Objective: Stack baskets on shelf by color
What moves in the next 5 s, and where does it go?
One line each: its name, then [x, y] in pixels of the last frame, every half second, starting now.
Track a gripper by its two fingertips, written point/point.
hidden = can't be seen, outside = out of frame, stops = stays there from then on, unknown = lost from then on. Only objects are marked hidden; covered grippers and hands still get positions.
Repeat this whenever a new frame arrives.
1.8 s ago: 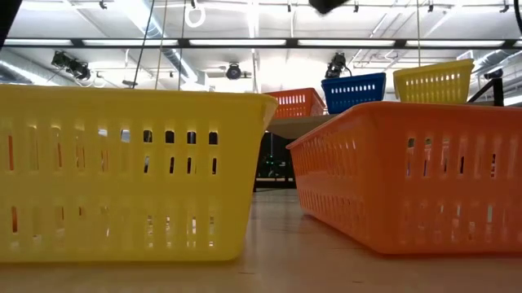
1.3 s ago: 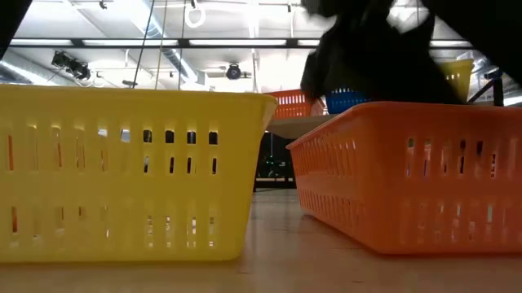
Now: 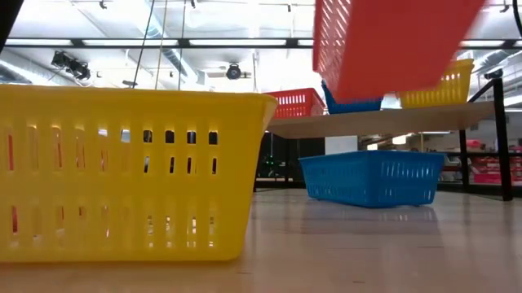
orange plastic basket: [396, 28] [321, 4] [299, 20] [297, 41] [295, 63] [294, 79] [296, 81] [297, 80] [297, 80] [297, 81] [295, 89]
robot's left gripper: outside outside [295, 4]/[294, 4] [286, 35]/[285, 35] [284, 58]/[284, 58] [284, 71]/[284, 71] [288, 72]/[287, 72] [293, 69]/[291, 69] [295, 68]/[291, 69] [291, 69]/[290, 69] [289, 71]/[287, 71]

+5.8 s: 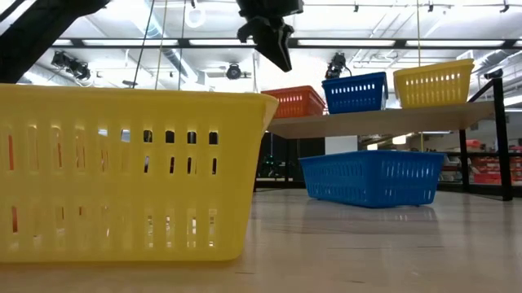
blue plastic basket: [372, 178] [372, 178] [372, 178] [372, 178] [372, 178] [372, 178] [372, 178] [372, 178] [372, 157] [365, 45] [354, 18]
robot's left gripper: [290, 71]/[287, 72] [298, 61]/[297, 61] [325, 35]/[327, 30] [366, 17]/outside [397, 23]/outside [407, 83]/[437, 64] [417, 109]/[448, 96] [403, 185]/[434, 186] [416, 179]/[418, 179] [398, 40]/[399, 40] [367, 3]/[368, 3]

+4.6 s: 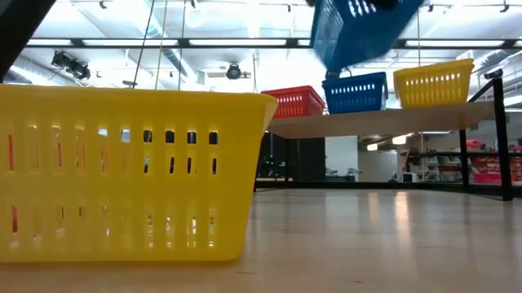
blue plastic basket: [364, 19] [351, 18] [342, 20] [345, 32] [348, 49] [346, 52] [347, 54] [351, 50] [355, 46] [355, 63] [356, 80]
robot's left gripper: [391, 11]/[392, 11] [363, 11]/[363, 11] [351, 32]/[351, 32] [354, 41]/[354, 41] [356, 59]/[356, 59] [355, 60]/[355, 60] [357, 59]/[357, 59] [362, 53]/[362, 54] [363, 51]/[363, 52] [361, 56]/[360, 60] [363, 54]/[362, 58]
robot's right gripper: outside outside outside outside/[490, 12] outside/[487, 5] outside outside outside stops

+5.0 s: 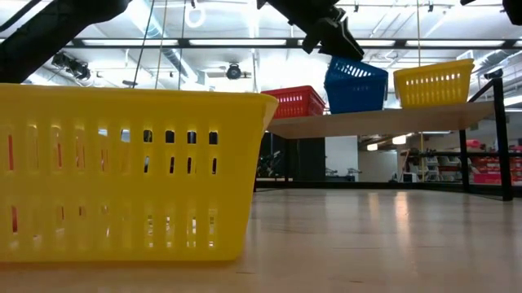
blue plastic basket: [356, 80] [354, 84] [352, 87] stops
robot's left gripper: [363, 54]/[362, 58] [349, 68]/[347, 73] [347, 72]/[346, 73] [354, 67]/[354, 67] [361, 46]/[361, 47] [315, 46]/[315, 46] [228, 15]/[228, 11] outside outside outside outside

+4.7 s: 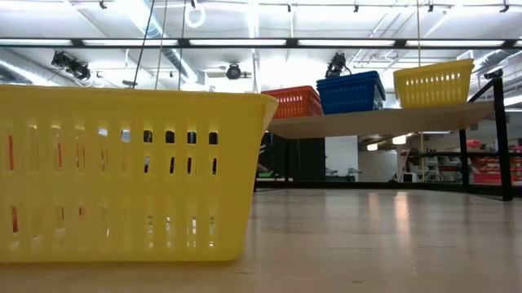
yellow plastic basket: [124, 173] [124, 173] [124, 173] [124, 173] [124, 173] [124, 173] [124, 173] [124, 173] [146, 160] [188, 135] [211, 123]
robot's right gripper: outside outside outside outside outside outside outside/[162, 37] [178, 23]/[187, 78] [211, 55]/[216, 106] [267, 165]/[263, 177] [286, 162]/[285, 164]

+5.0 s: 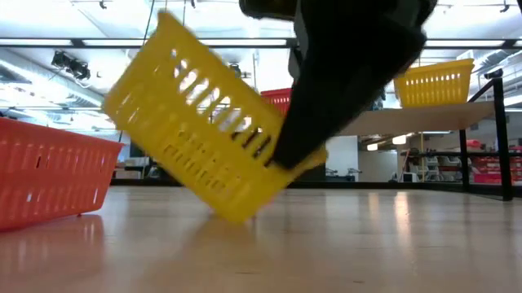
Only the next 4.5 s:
yellow plastic basket: [211, 123] [292, 59] [340, 23] [381, 9] [420, 19] [425, 24] [437, 35] [451, 55] [450, 58] [447, 71]
yellow plastic basket: [433, 84] [433, 84] [433, 84] [433, 84] [433, 84] [433, 84] [435, 83] [439, 83] [444, 83] [446, 84]
robot's left gripper: outside outside outside outside [228, 8]/outside outside outside outside outside outside
robot's right gripper: [286, 162]/[285, 164] [342, 30]/[341, 32] outside outside outside outside outside [491, 37]/[490, 38] [484, 40]/[483, 42] [488, 37]/[486, 43]

